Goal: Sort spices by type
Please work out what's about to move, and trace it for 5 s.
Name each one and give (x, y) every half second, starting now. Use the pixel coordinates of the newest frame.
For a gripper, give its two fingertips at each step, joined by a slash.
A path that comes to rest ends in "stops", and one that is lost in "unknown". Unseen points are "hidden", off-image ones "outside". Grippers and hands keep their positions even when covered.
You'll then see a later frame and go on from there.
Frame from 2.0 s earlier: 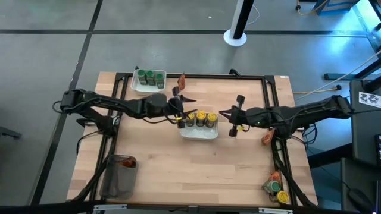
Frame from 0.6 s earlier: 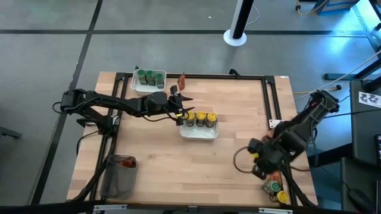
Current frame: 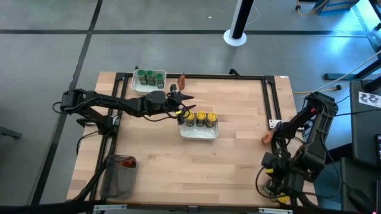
green-lidded spice jar: (271, 187) (271, 187) hidden hidden hidden hidden hidden hidden hidden hidden (203, 151)
robot's right gripper: (267, 173)/(267, 173) (263, 171)/(265, 165) (266, 185)/(268, 171) (273, 191)/(273, 177) (276, 190)/(275, 176) (273, 189)/(272, 176) (269, 187)/(267, 177) (257, 179)/(258, 170) (242, 164)/(243, 155) (222, 159)/(223, 150) (208, 155)/(209, 147)

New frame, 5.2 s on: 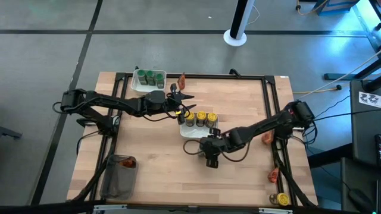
robot's left gripper: (195, 98)/(196, 105) (194, 98)/(196, 105) (194, 98)/(196, 105) (195, 98)/(197, 105) (199, 114)/(198, 121) (201, 124)/(197, 138) (206, 128)/(205, 144) (205, 141)/(205, 157) (204, 141)/(205, 155) (204, 142)/(204, 155) (203, 145)/(203, 153)
robot's right gripper: (204, 154)/(205, 146) (202, 152)/(204, 144) (203, 153)/(204, 143) (226, 156)/(226, 144) (240, 148)/(243, 138) (236, 141)/(241, 132) stops

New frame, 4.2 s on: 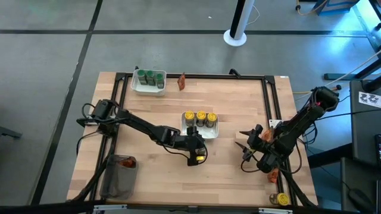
robot's left gripper: (204, 141)/(205, 155) (203, 144)/(204, 154) (203, 145)/(203, 152) (196, 128)/(198, 136) (170, 91)/(176, 97) (159, 78)/(166, 81) (150, 78)/(157, 81) (149, 81)/(156, 83) (148, 83)/(154, 85) stops

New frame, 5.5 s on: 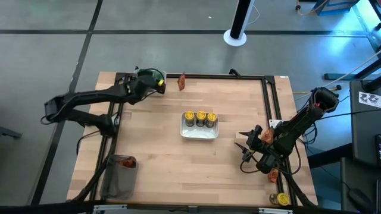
robot's left gripper: (150, 74)/(160, 78) (164, 80)/(172, 87) (188, 89)/(194, 98) (192, 94)/(197, 104) (193, 96)/(197, 106) (192, 92)/(197, 102) stops
robot's right gripper: (235, 143)/(239, 133) (234, 143)/(239, 133) (233, 155)/(235, 144) (246, 170)/(246, 159) (264, 187)/(270, 179) (272, 199)/(276, 190) (278, 201)/(280, 190) (279, 203)/(280, 191) (277, 206)/(279, 194) (279, 208)/(280, 196) (276, 201)/(278, 190)

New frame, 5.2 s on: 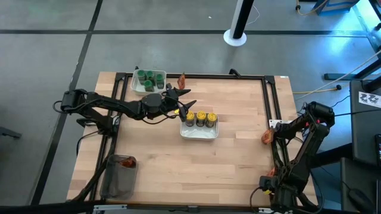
robot's right gripper: (276, 201)/(277, 190) (268, 198)/(270, 187) (255, 193)/(258, 182) (256, 192)/(260, 177) (256, 196)/(260, 182) (274, 202)/(278, 189) (282, 203)/(285, 189) (283, 205)/(283, 190) (282, 202)/(281, 192) (269, 200)/(271, 190) (246, 179)/(249, 169)

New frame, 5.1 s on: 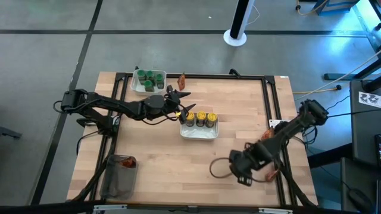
yellow-lidded spice jar: hidden hidden hidden (205, 121) (204, 120) (203, 120) (202, 119) hidden hidden hidden (209, 130)
robot's left gripper: (191, 94)/(196, 104) (193, 100)/(196, 110) (195, 112)/(196, 118) (198, 118)/(198, 118) (198, 118)/(198, 118) (198, 119)/(198, 119) (198, 120)/(198, 120) (197, 119)/(197, 119) (193, 120)/(193, 120) stops
robot's right gripper: (243, 173)/(245, 164) (228, 149)/(230, 140) (216, 129)/(218, 119) (211, 128)/(212, 117) (208, 126)/(210, 116) (205, 125)/(206, 115) (209, 127)/(210, 117) (210, 132)/(211, 122) stops

